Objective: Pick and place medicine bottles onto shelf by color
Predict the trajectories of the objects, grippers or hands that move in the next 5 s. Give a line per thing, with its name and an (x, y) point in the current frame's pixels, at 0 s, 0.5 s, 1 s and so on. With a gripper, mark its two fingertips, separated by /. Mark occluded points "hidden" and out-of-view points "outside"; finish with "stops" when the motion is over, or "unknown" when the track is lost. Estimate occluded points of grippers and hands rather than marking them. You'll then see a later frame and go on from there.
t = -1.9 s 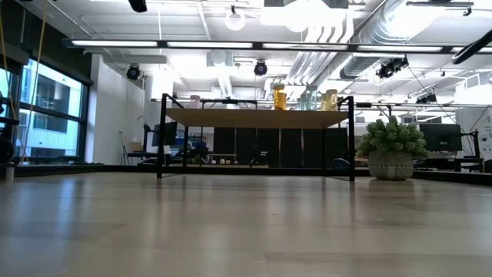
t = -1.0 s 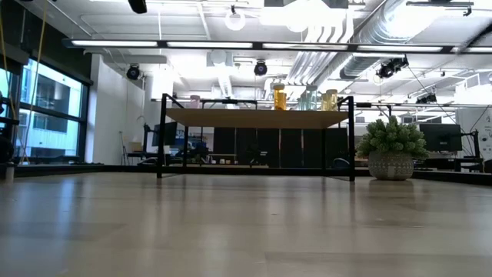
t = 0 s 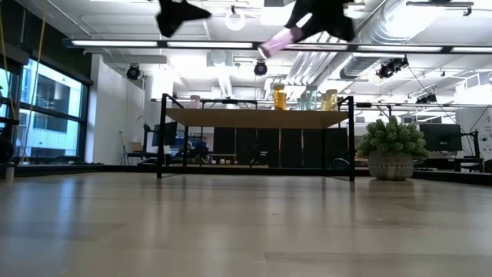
pink medicine bottle: (280, 42) (252, 46) (248, 46) (245, 44) (245, 42) (245, 42) hidden (181, 12) (185, 11) (191, 6) (195, 3)
robot's left gripper: (210, 14)/outside (251, 59)/(251, 22) (252, 62)/(252, 32) (252, 55)/(252, 42) (252, 54)/(252, 44) (243, 55)/(242, 44) outside (194, 10)/outside (202, 14)/(202, 5) (206, 7)/outside (210, 4)/outside
robot's right gripper: (291, 31)/(296, 41) (264, 35)/(267, 46) (258, 38)/(261, 49) (258, 37)/(261, 47) (258, 36)/(260, 46) (261, 18)/(267, 40) (280, 33)/(282, 54) outside/(253, 25) outside/(234, 12) outside outside

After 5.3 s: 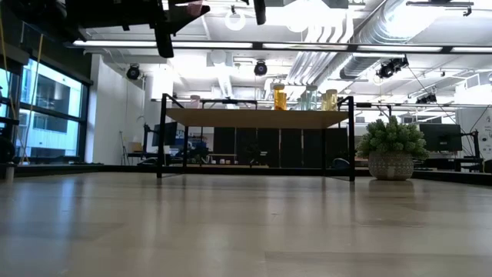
pink medicine bottle: (195, 2) (197, 2) (200, 33) (204, 64) (207, 90) (208, 94) (209, 98) (211, 99) stops
robot's left gripper: (210, 5)/outside (210, 6)/outside (207, 19)/(209, 11) (212, 60)/(220, 59) (208, 83)/(216, 82) (207, 93)/(218, 92) (205, 98)/(217, 98) (208, 94)/(222, 93) (208, 92)/(224, 91) (198, 75)/(215, 72) (183, 5)/(184, 1)
robot's right gripper: outside outside outside (250, 1)/(250, 1) (253, 10)/(253, 10) (254, 13)/(254, 13) (254, 13)/(254, 13) (254, 13)/(254, 13) (254, 13)/(254, 13) (255, 16)/(255, 16) (240, 36)/(240, 36)

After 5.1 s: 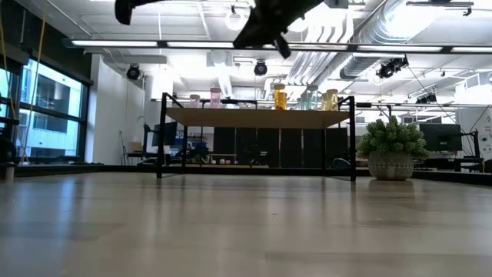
pink medicine bottle: (215, 99) (215, 99) (215, 99) (212, 99) (206, 99) (201, 100) (198, 100) (194, 100) stops
robot's right gripper: (235, 45)/(235, 45) (224, 93)/(224, 93) (223, 98)/(223, 98) (218, 96)/(218, 96) (213, 100)/(213, 100) (209, 96)/(209, 96) (205, 104)/(205, 104) (198, 92)/(198, 92) (203, 102)/(203, 102) (194, 105)/(194, 105) (201, 98)/(201, 98)

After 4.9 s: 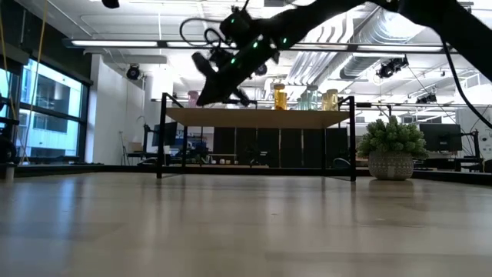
robot's right gripper: (197, 104)/(197, 104) (222, 29)/(222, 29) outside outside outside outside outside outside outside outside outside

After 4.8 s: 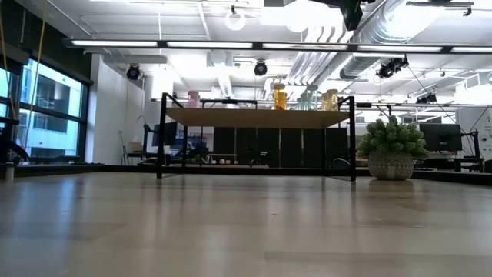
pink medicine bottle: hidden hidden hidden hidden (191, 80) (194, 91) (193, 97) stops
robot's left gripper: outside outside outside (179, 30)/(179, 25) (188, 82)/(188, 81) (191, 89)/(192, 88) (191, 93)/(192, 92) (191, 93)/(192, 92) (191, 96)/(192, 96) stops
robot's right gripper: outside outside (306, 2)/(306, 2) (306, 5)/(306, 5) (306, 7)/(306, 7) stops

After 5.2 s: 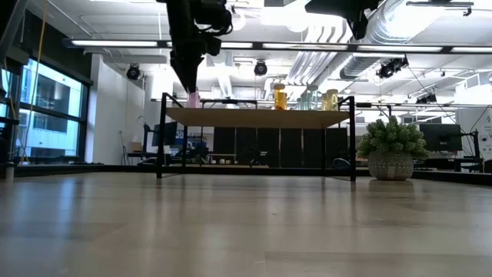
robot's left gripper: (188, 93)/(192, 92) (186, 52)/(192, 46) outside outside outside outside outside (109, 50)/(109, 49) stops
robot's right gripper: (306, 10)/(306, 10) (306, 10)/(306, 10) (306, 9)/(306, 9) (306, 5)/(306, 6) (306, 5)/(306, 6) (309, 11)/(309, 11) (309, 12)/(309, 12) (311, 7)/(311, 7) (370, 17)/(370, 17) (395, 49)/(395, 49) (393, 67)/(393, 67)

